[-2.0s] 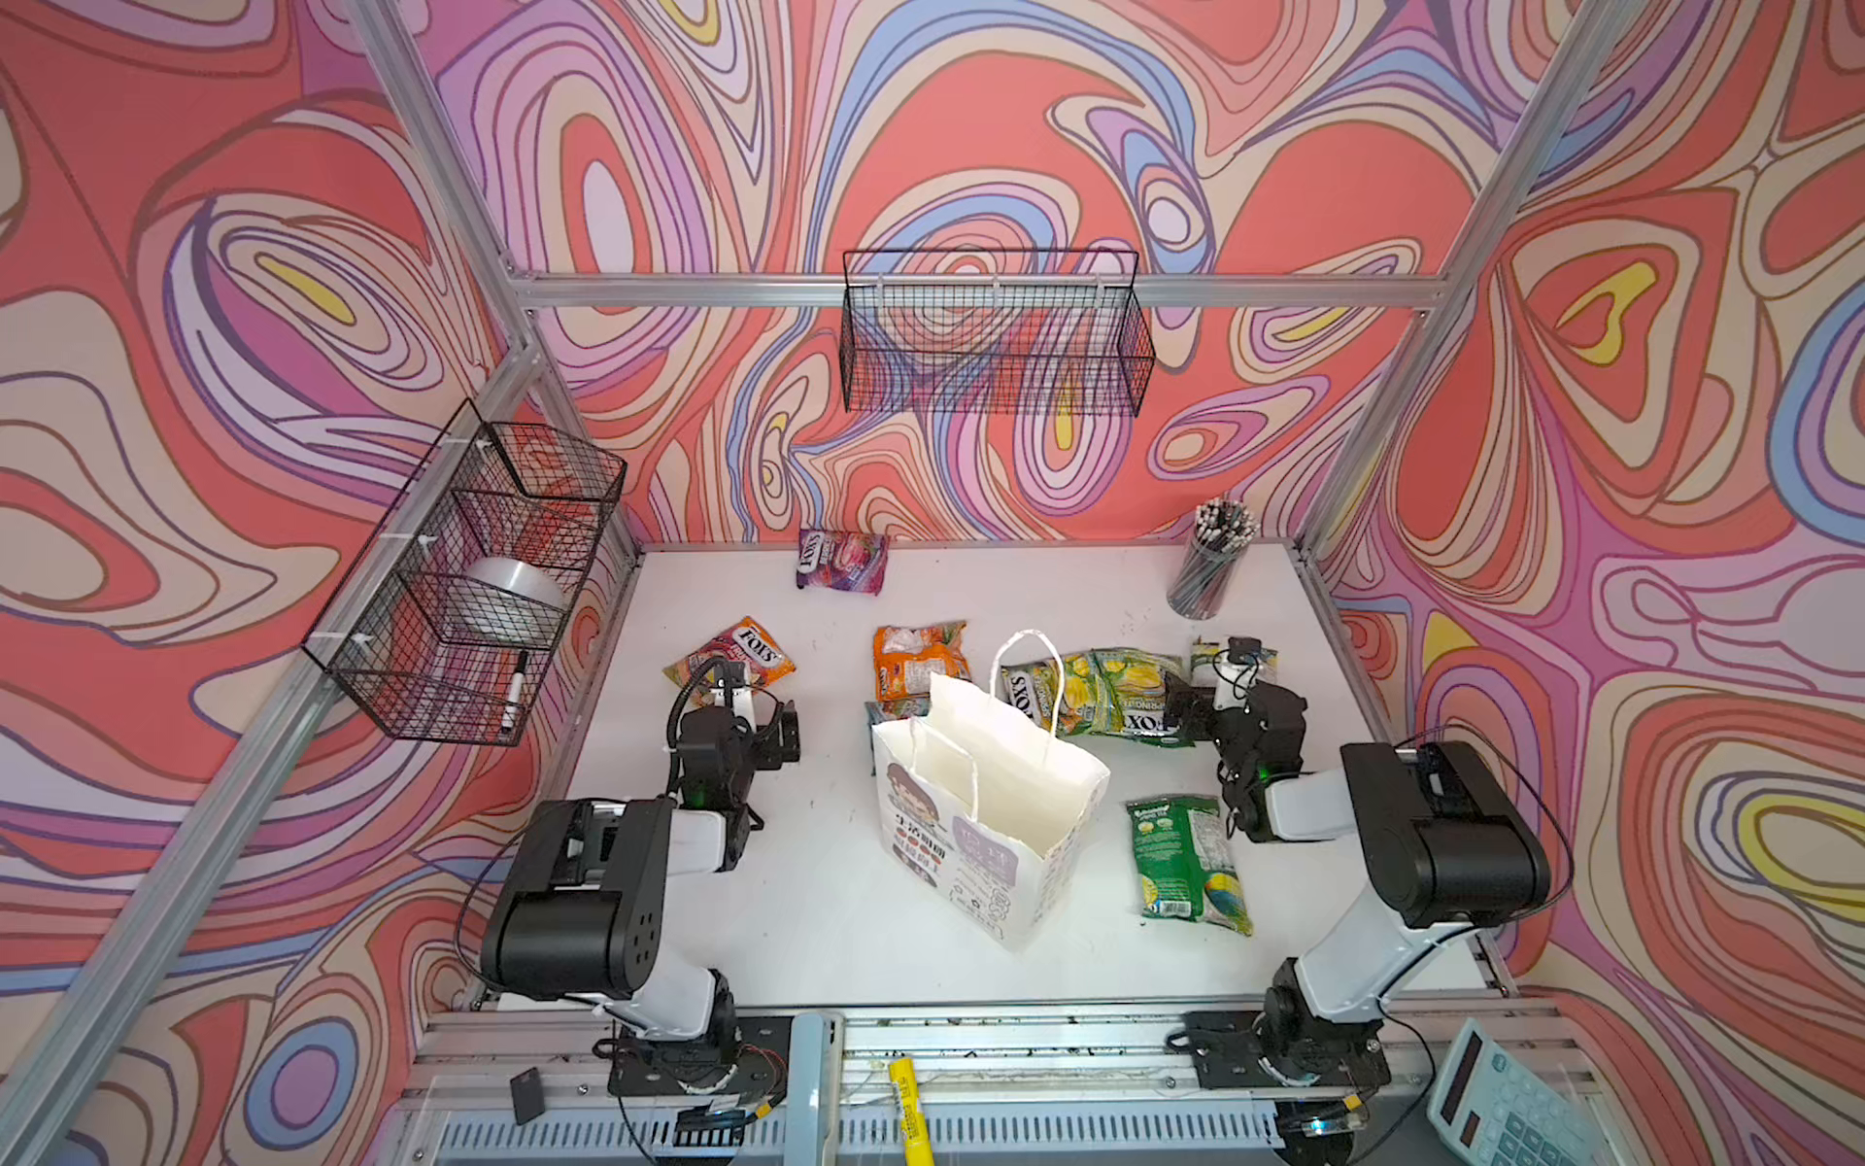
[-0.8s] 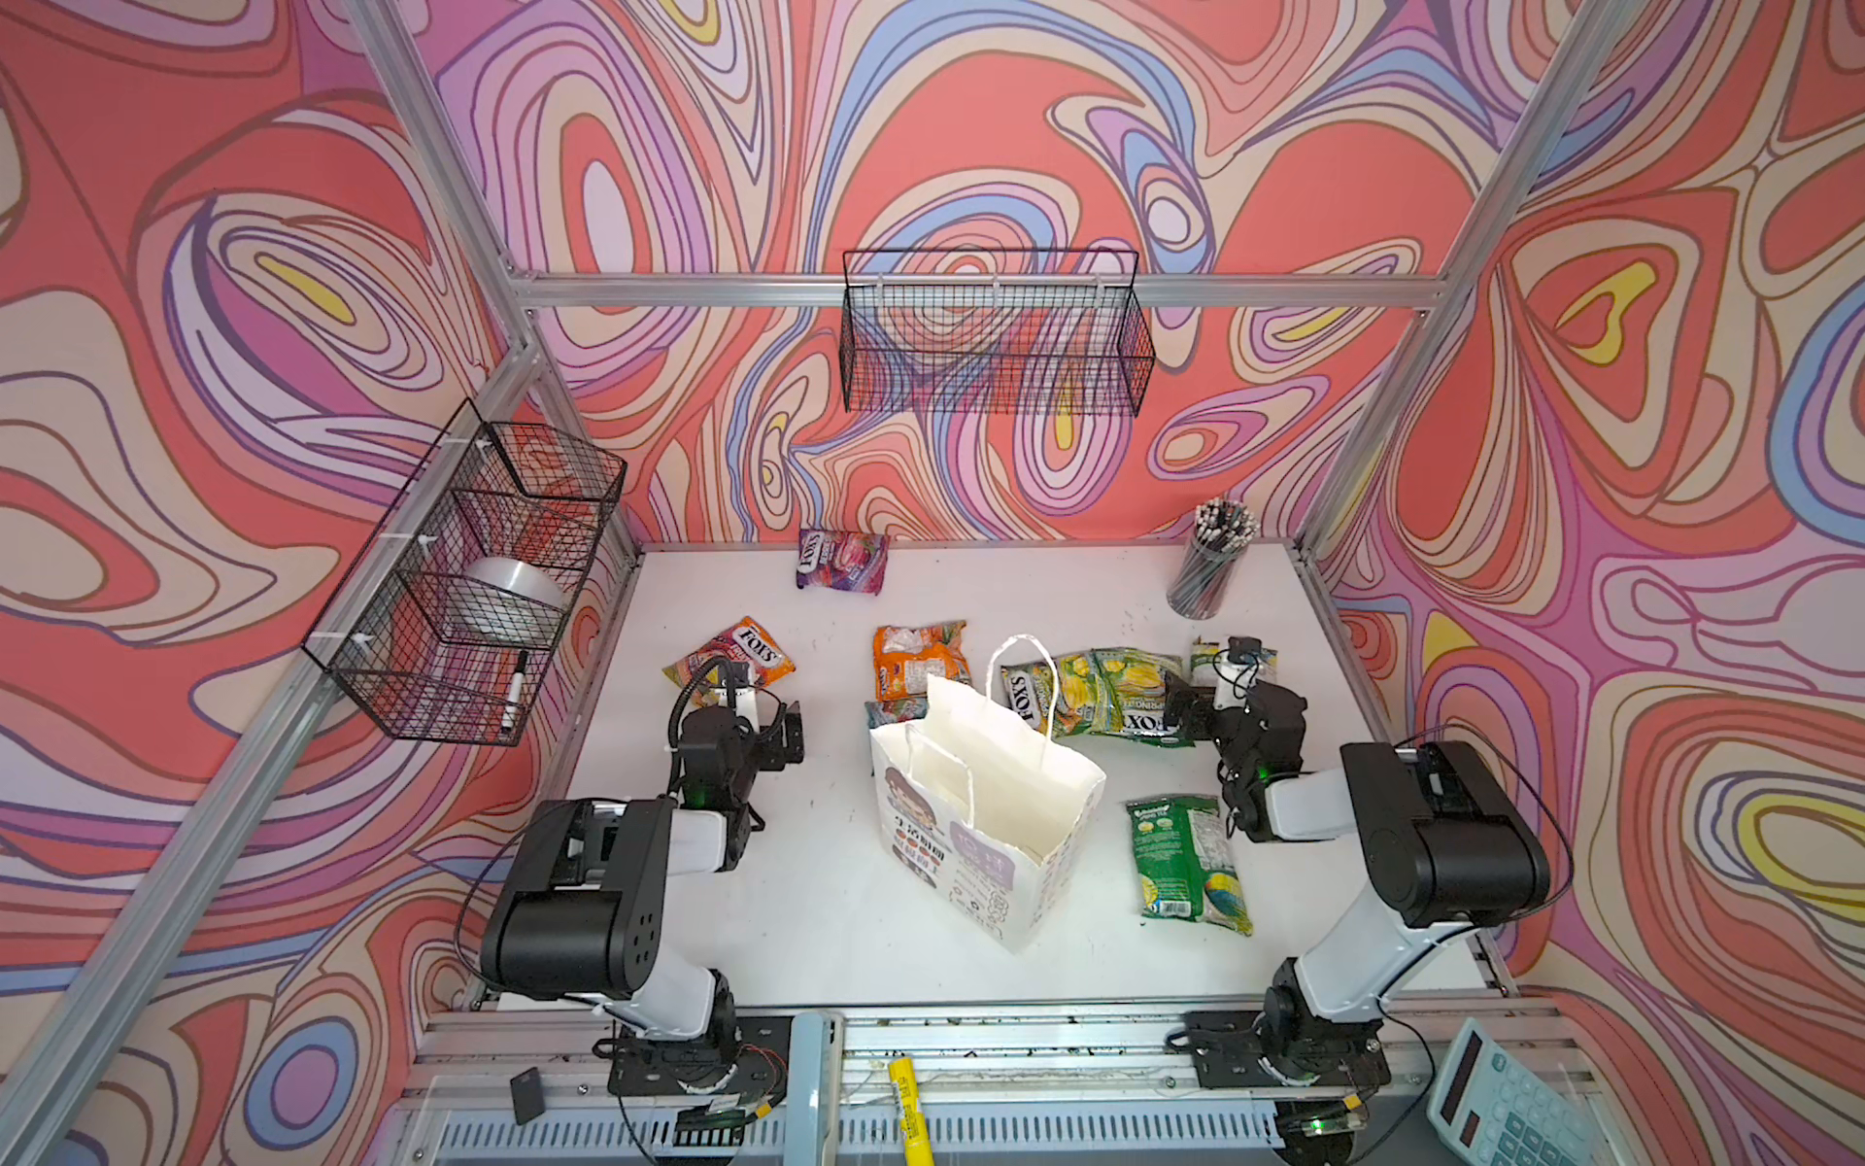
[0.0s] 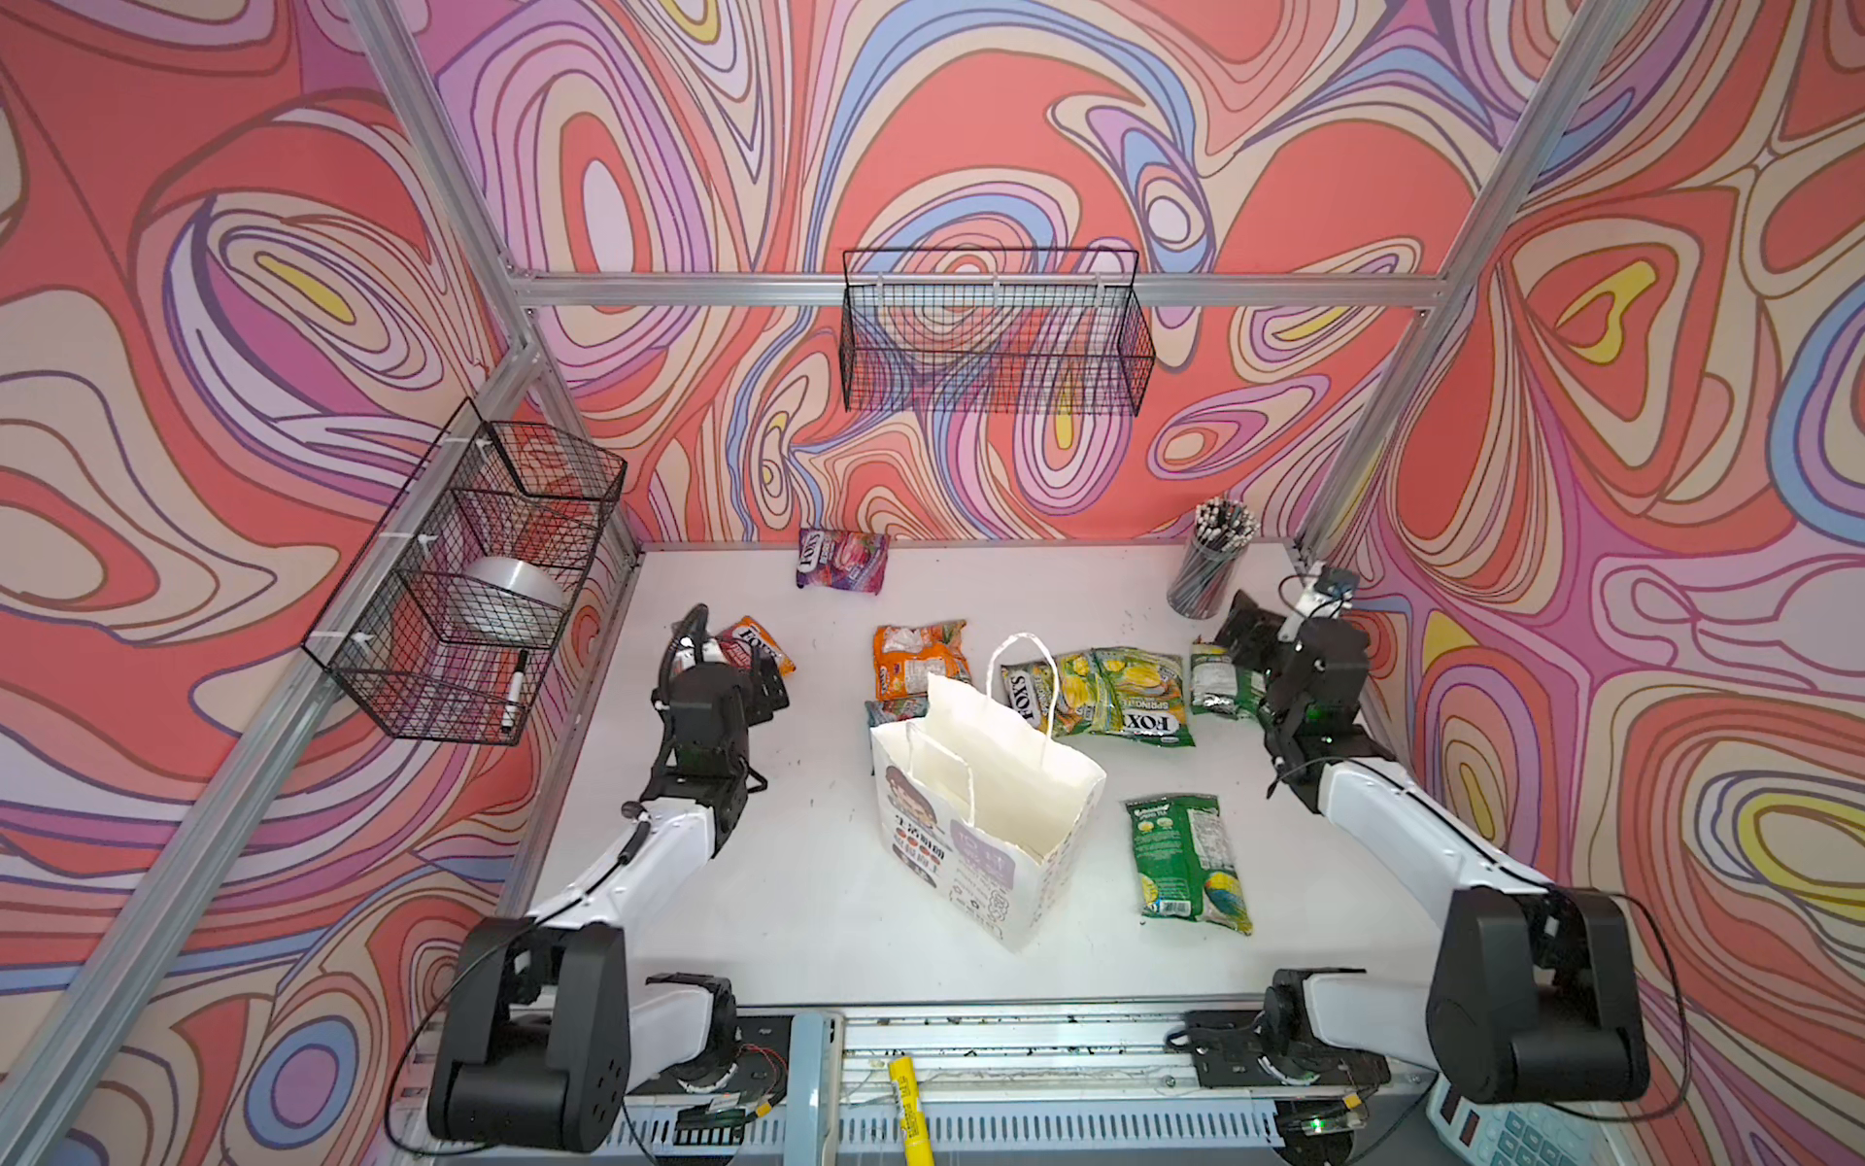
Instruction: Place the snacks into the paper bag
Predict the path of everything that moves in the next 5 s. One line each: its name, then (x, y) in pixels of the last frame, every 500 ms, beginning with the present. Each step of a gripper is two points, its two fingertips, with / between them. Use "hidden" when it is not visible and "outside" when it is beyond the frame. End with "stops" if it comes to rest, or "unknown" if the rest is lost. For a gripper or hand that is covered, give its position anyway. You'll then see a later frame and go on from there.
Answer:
white printed paper bag: (985, 807) (985, 807) (985, 807) (985, 807) (985, 807) (985, 807) (985, 807) (962, 782) (902, 751) (907, 775) (956, 761)
large green snack packet: (1186, 863) (1186, 863) (1186, 863) (1186, 863) (1186, 863) (1186, 863) (1186, 863) (1172, 865) (1166, 847) (1160, 764) (1136, 579)
robot's left gripper: (685, 674)/(759, 654) (707, 689)/(774, 642) (799, 756)/(887, 753) (841, 675)/(926, 702) (787, 622)/(870, 632) (891, 679)/(952, 705) (897, 706)/(933, 721) (895, 701)/(896, 701) (811, 678)/(812, 678) (845, 689)/(847, 688) (877, 695)/(878, 694)
robot's right gripper: (1240, 594)/(1309, 617) (1247, 658)/(1308, 703) (1215, 799)/(1275, 849) (1203, 809)/(1260, 861) (1196, 807)/(1251, 860) (1193, 806)/(1247, 858) (1187, 822)/(1242, 874) (1164, 842)/(1227, 885) (1157, 836)/(1190, 855) (1154, 754)/(1163, 759) (1173, 520)/(1182, 523)

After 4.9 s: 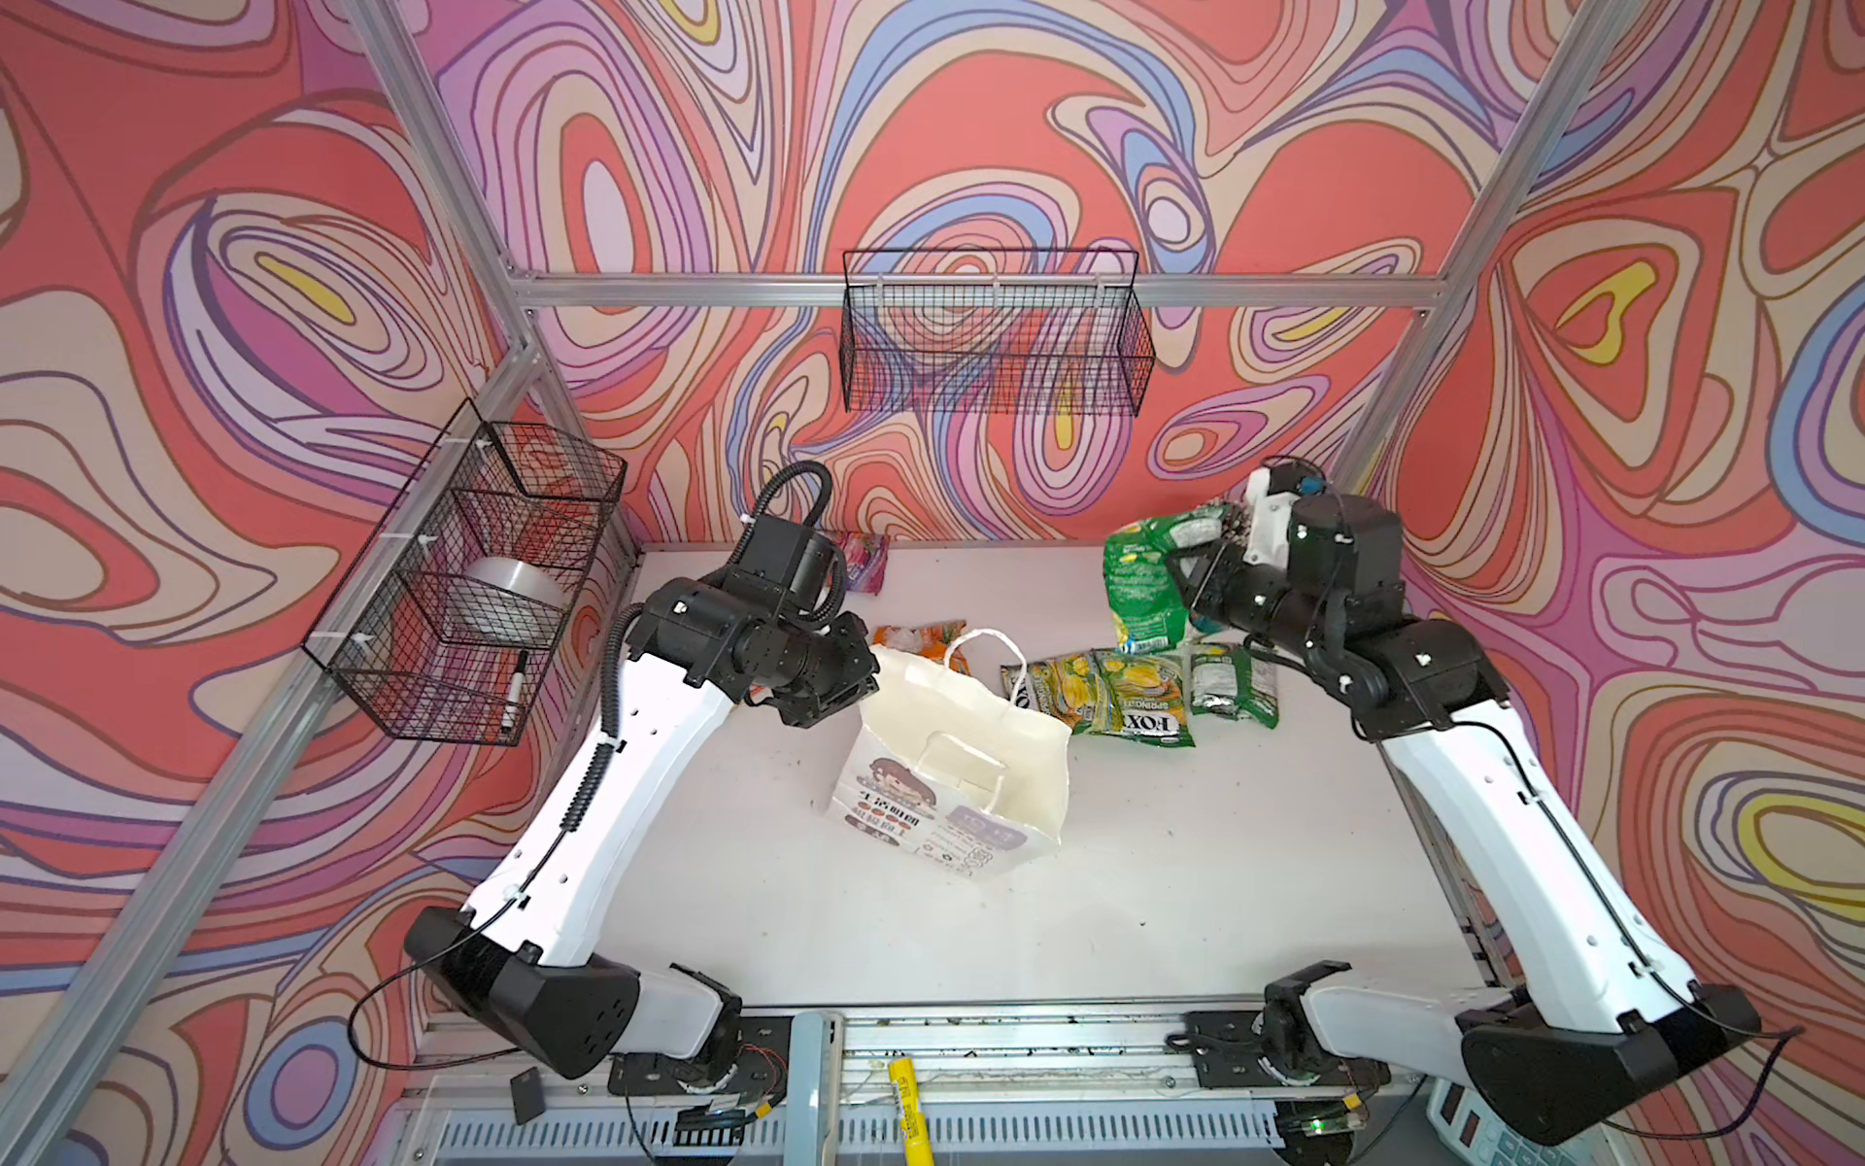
large green snack packet: (1163, 577) (1030, 584) (942, 604) (930, 650) (935, 696) (936, 735) (929, 766) hidden hidden hidden hidden
robot's left gripper: (873, 688)/(875, 687) (876, 696)/(877, 695) (870, 689)/(871, 688) (869, 696)/(869, 695) (862, 696)/(863, 695) (860, 703)/(861, 701) (850, 709)/(851, 709) (834, 713)/(836, 712) stops
robot's right gripper: (1171, 557)/(1180, 561) (1037, 519)/(1045, 518) (951, 578)/(961, 575) (949, 628)/(960, 624) (958, 695)/(969, 690) (941, 707)/(976, 689) (912, 695)/(978, 659) (989, 600)/(1074, 576) (1212, 597)/(1279, 634) (1211, 653)/(1269, 688) (1201, 664)/(1259, 690)

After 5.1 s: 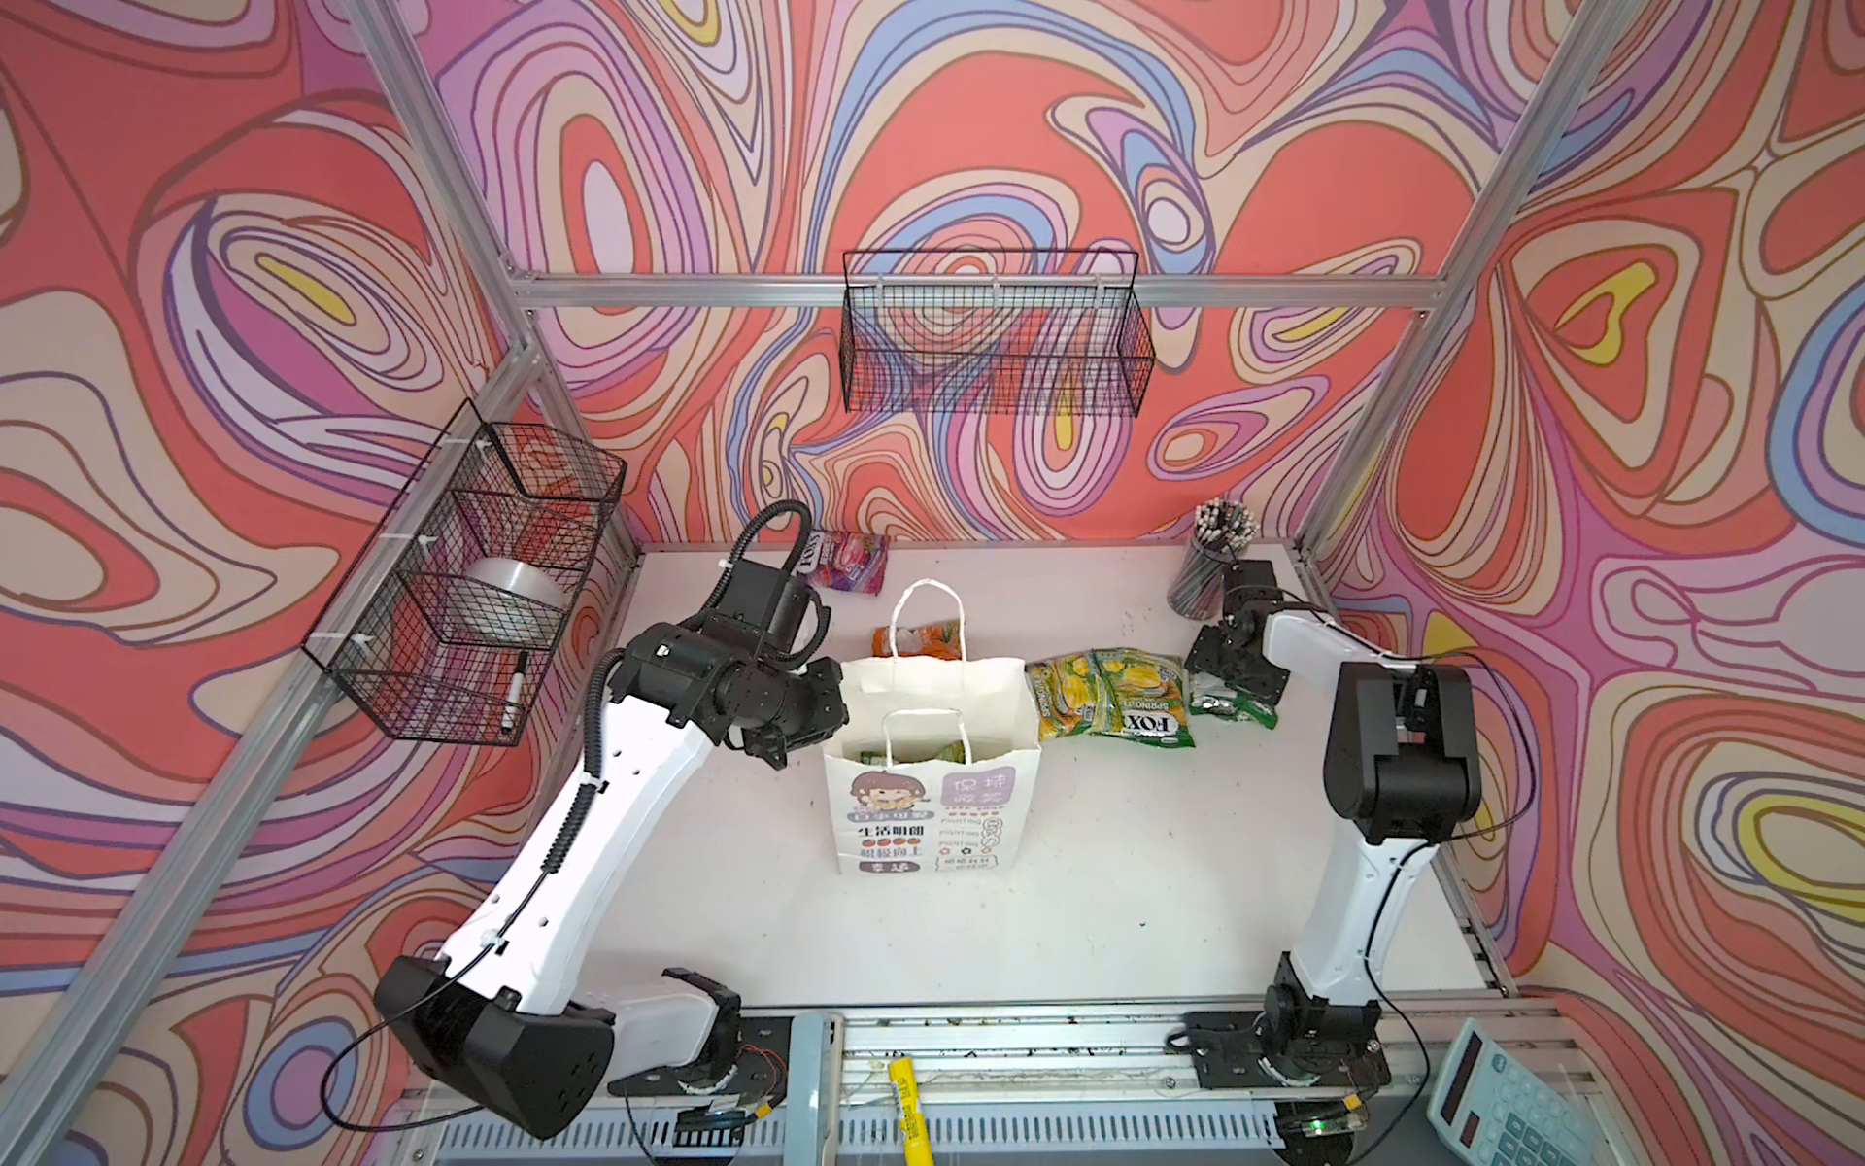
white printed paper bag: (935, 761) (936, 761) (927, 764) (931, 764) (951, 766) (956, 764) (958, 764) (965, 769) stops
large green snack packet: hidden (915, 787) hidden (917, 786) (937, 784) (942, 784) (943, 786) hidden hidden (952, 783) (956, 781)
green and white snack packet: (1233, 685) (1230, 675) (1221, 680) (1206, 653) (1145, 598) (1118, 564) (1055, 571) (981, 639) (951, 703) (952, 719) (950, 752)
robot's left gripper: (836, 722)/(838, 721) (839, 723)/(841, 722) (831, 737)/(832, 737) (844, 725)/(845, 725) (856, 730)/(857, 729) (868, 720)/(869, 720) (896, 717)/(897, 716) stops
robot's right gripper: (1203, 667)/(1253, 689) (1219, 668)/(1220, 668) (1216, 681)/(1217, 682) (1218, 643)/(1219, 643) (1140, 595)/(1141, 595) (1133, 547)/(1134, 547) (1092, 515)/(1093, 516) (951, 657)/(951, 656) (967, 689)/(968, 688) (954, 701)/(988, 697) (1043, 628)/(1113, 622)

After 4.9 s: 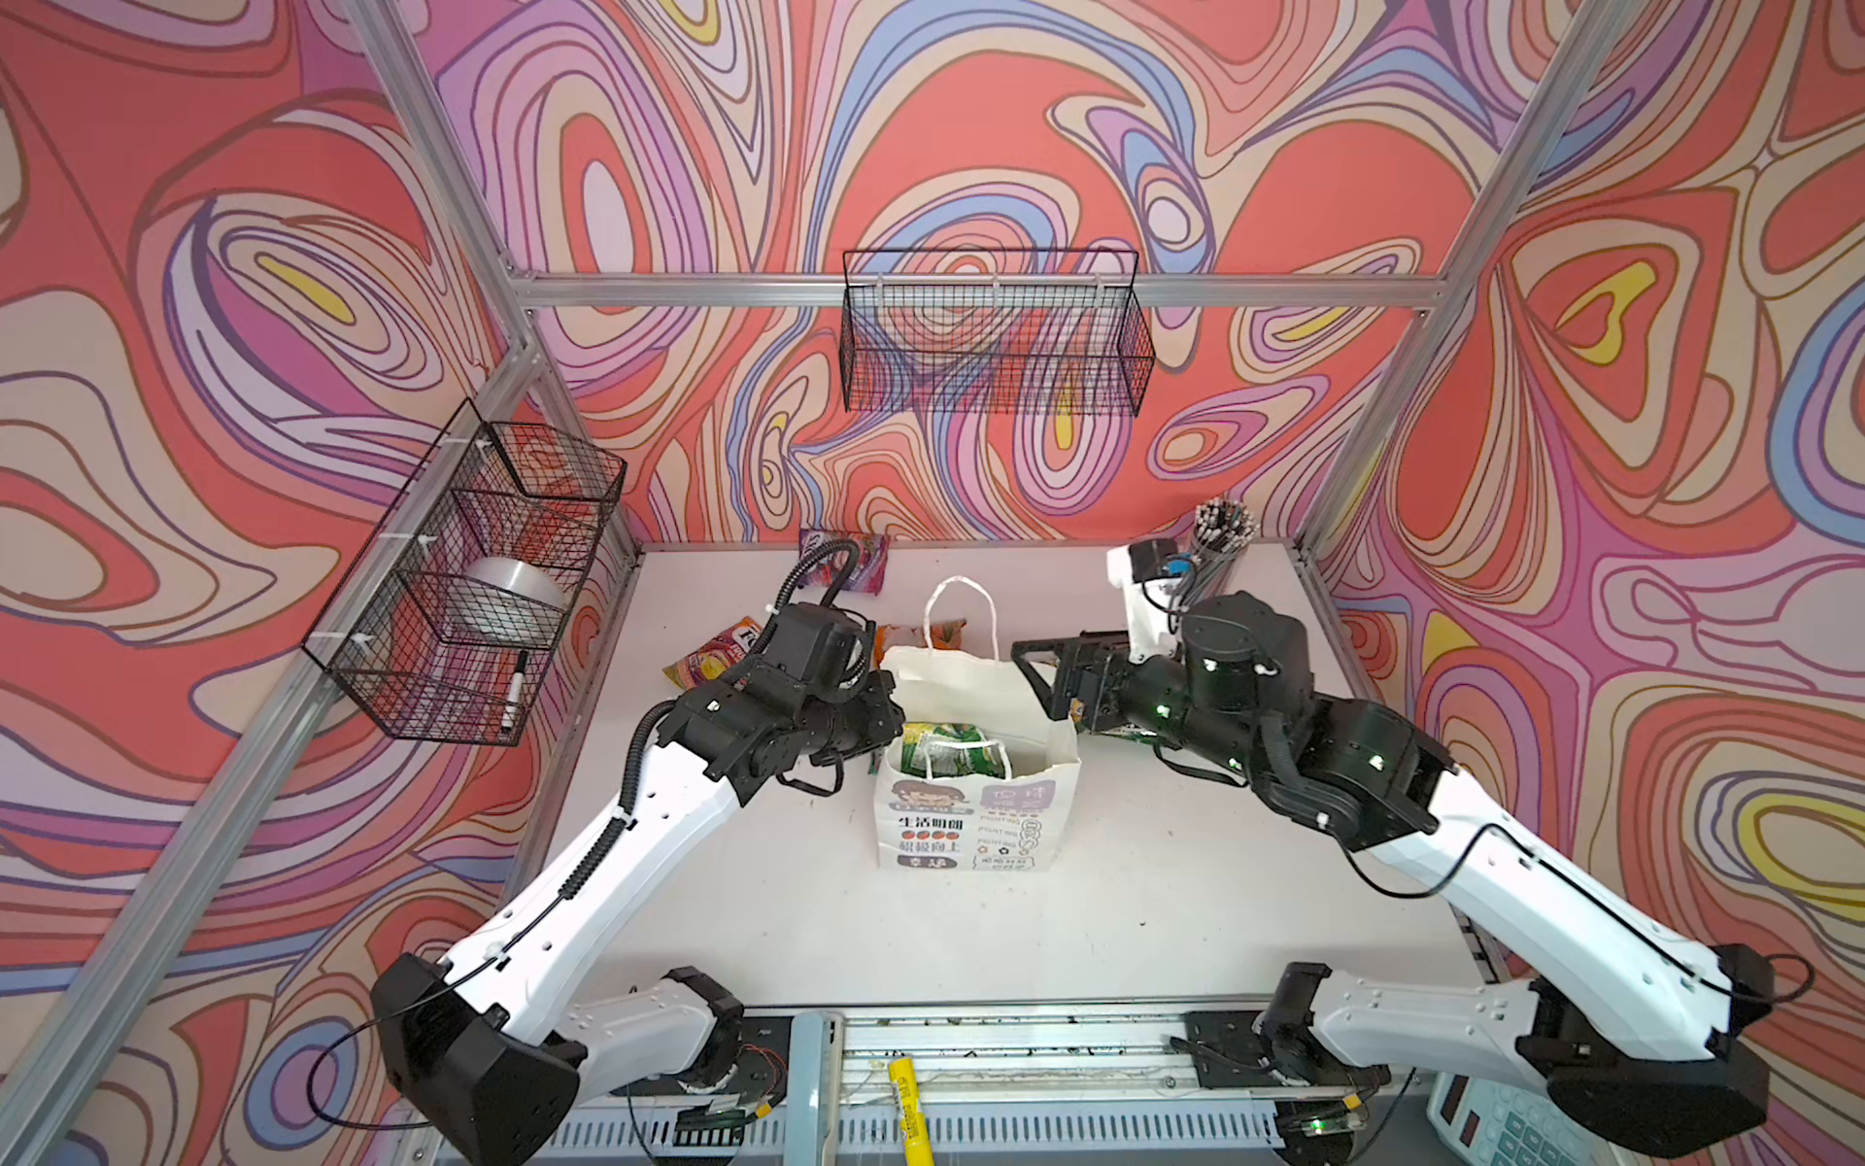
yellow-green Fox's candy packet: (1139, 697) (1139, 697) (1139, 697) (1139, 697) (1139, 697) (1125, 688) (1129, 690) (1154, 693) (1186, 674) (1209, 606) (1133, 534)
robot's right gripper: (1017, 648)/(1078, 640) (1116, 565)/(1181, 587) (1199, 618)/(1237, 663) (1172, 675)/(1212, 717) (1154, 692)/(1187, 725) (1143, 686)/(1156, 703) (1141, 698)/(1141, 698) (1178, 679)/(1178, 679) (1203, 686)/(1203, 686) (1236, 601)/(1236, 601) (1169, 521)/(1169, 521)

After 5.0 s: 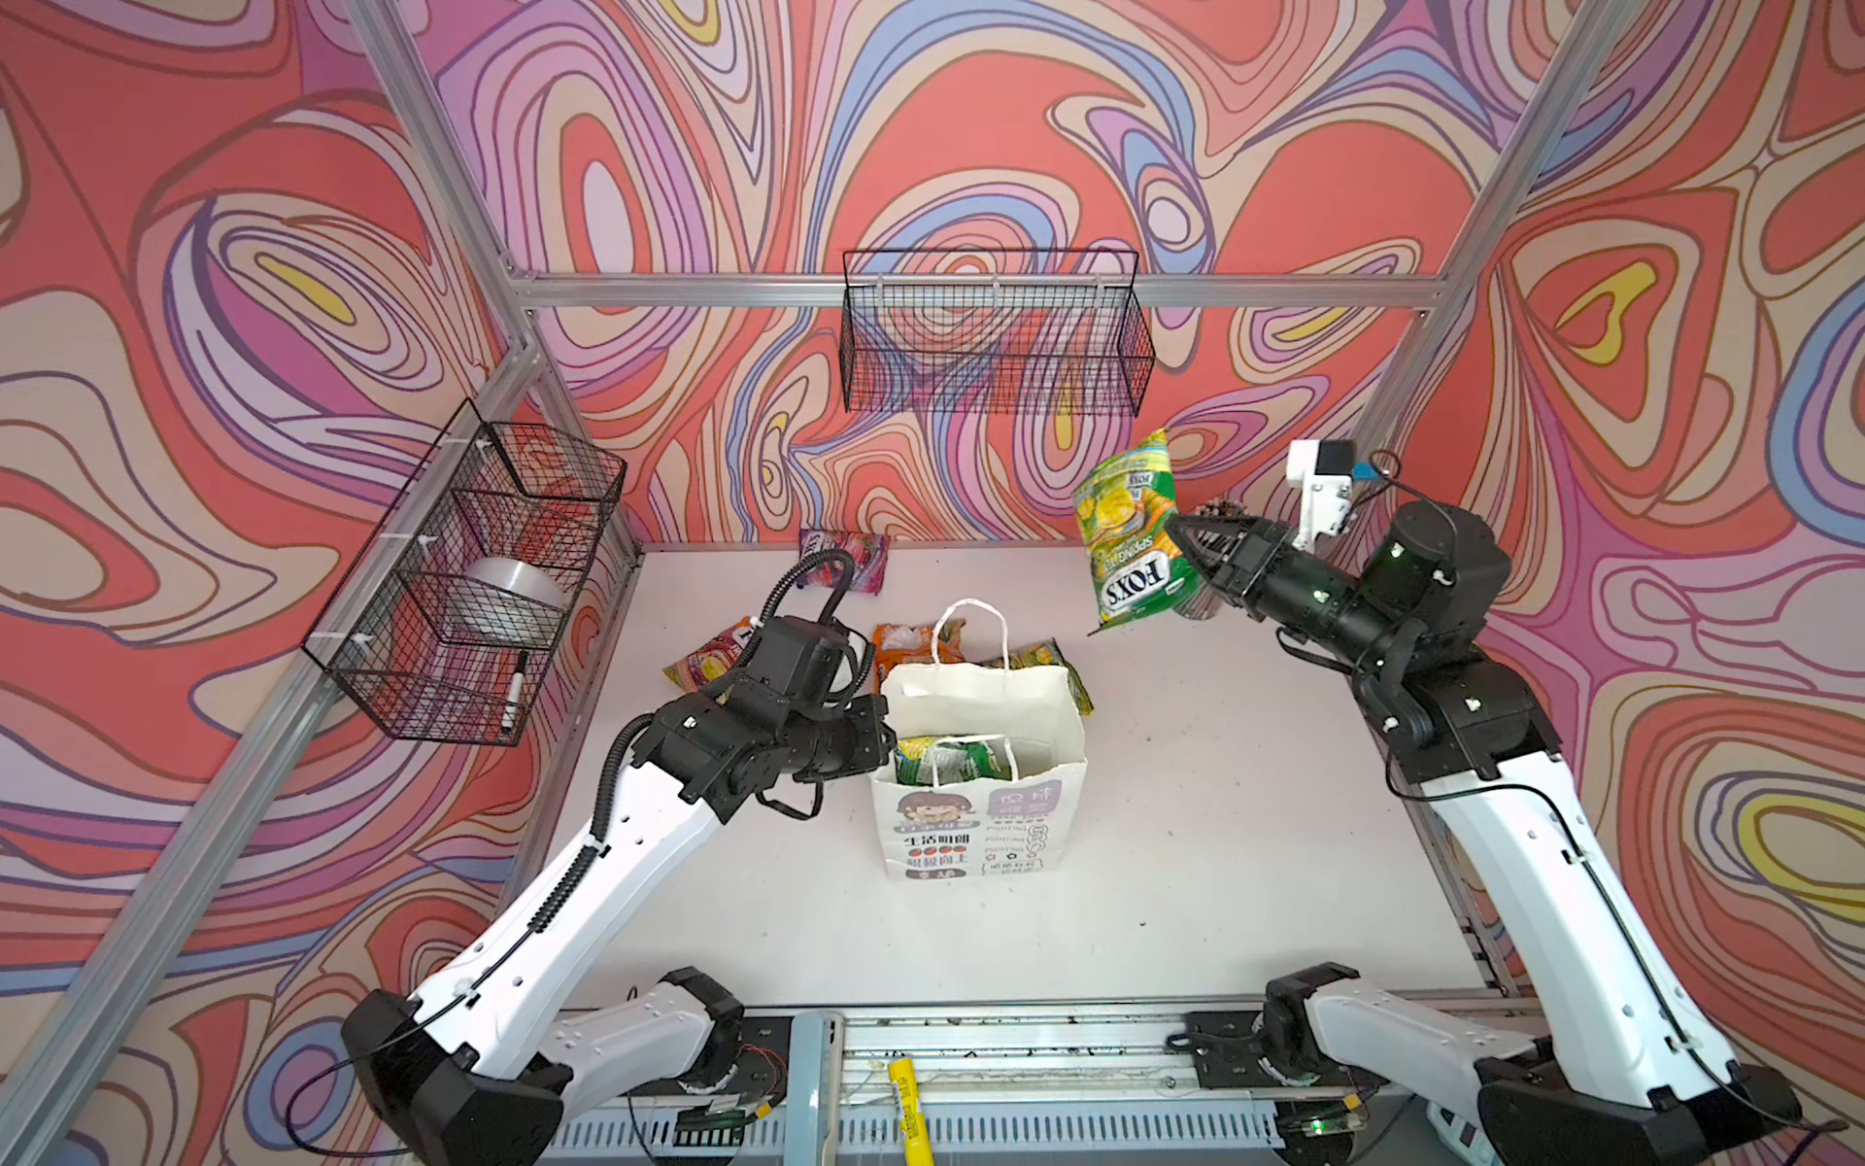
yellow-green Fox's candy packet: (1134, 533) (1041, 582) (1015, 641) (999, 700) (985, 752) (987, 747) (1021, 655) (1010, 616) (987, 606) (970, 601) (960, 643)
robot's right gripper: (1169, 521)/(1169, 521) (1084, 513)/(1084, 513) (1018, 583)/(1018, 583) (1045, 620)/(1107, 628) (1010, 699)/(1059, 713) (1008, 700)/(1008, 700) (1010, 587)/(1010, 587) (1023, 492)/(1023, 492) (987, 525)/(987, 525) (1010, 458)/(1010, 458) (945, 574)/(945, 574)

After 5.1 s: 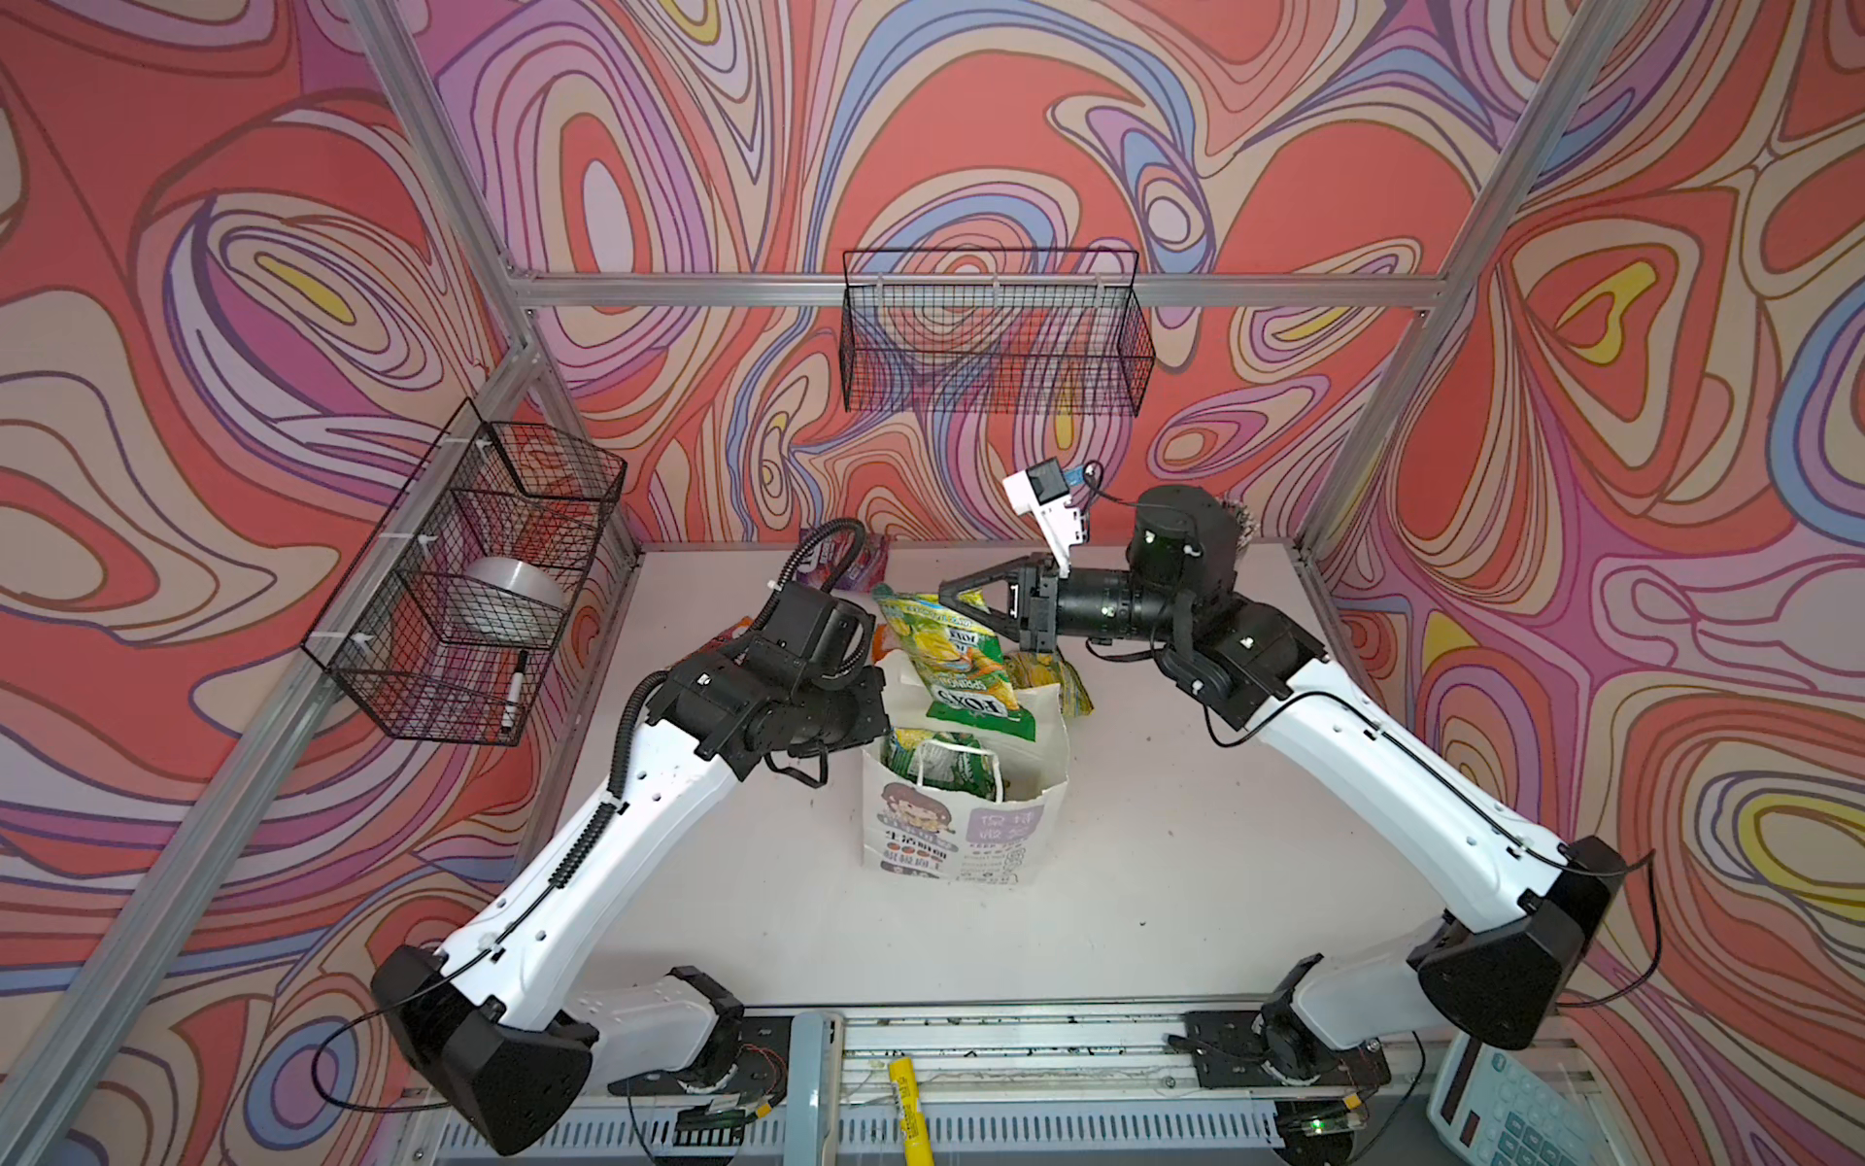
white printed paper bag: (965, 778) (965, 778) (944, 775) (939, 775) (928, 776) (920, 779) (916, 782) (904, 786) (898, 785) (919, 782) (921, 784)
green and white snack packet: (941, 770) (950, 770) (935, 775) (930, 772) (919, 770) (908, 773) (901, 776) (887, 778) (883, 776) (906, 773) (910, 775)
yellow-green Fox's candy packet: (959, 662) (962, 720) (944, 781) (945, 784) (936, 784) (926, 784) (918, 785) (905, 791) (898, 795) (921, 796) (924, 796)
yellow-green Fox's candy packet: (1032, 685) (1032, 685) (1032, 685) (1032, 685) (1032, 685) (1032, 685) (1031, 685) (1029, 687) (1053, 674) (1098, 642) (1110, 589)
robot's left gripper: (877, 716)/(879, 716) (877, 713)/(878, 712) (865, 721)/(867, 720) (865, 714)/(866, 714) (833, 728)/(835, 728) (824, 739)/(825, 738) (815, 749)/(816, 748) (807, 748)/(808, 748) (817, 747)/(818, 747) (841, 742)/(843, 741) (856, 750)/(858, 750)
robot's right gripper: (941, 594)/(941, 594) (944, 659)/(944, 659) (946, 680)/(960, 668) (1038, 591)/(1093, 576) (1112, 600)/(1168, 624) (1066, 673)/(1109, 704) (1047, 668)/(1070, 691) (1056, 699)/(1058, 701) (1080, 665)/(1081, 668) (1130, 637)/(1132, 639) (1149, 586)/(1151, 587)

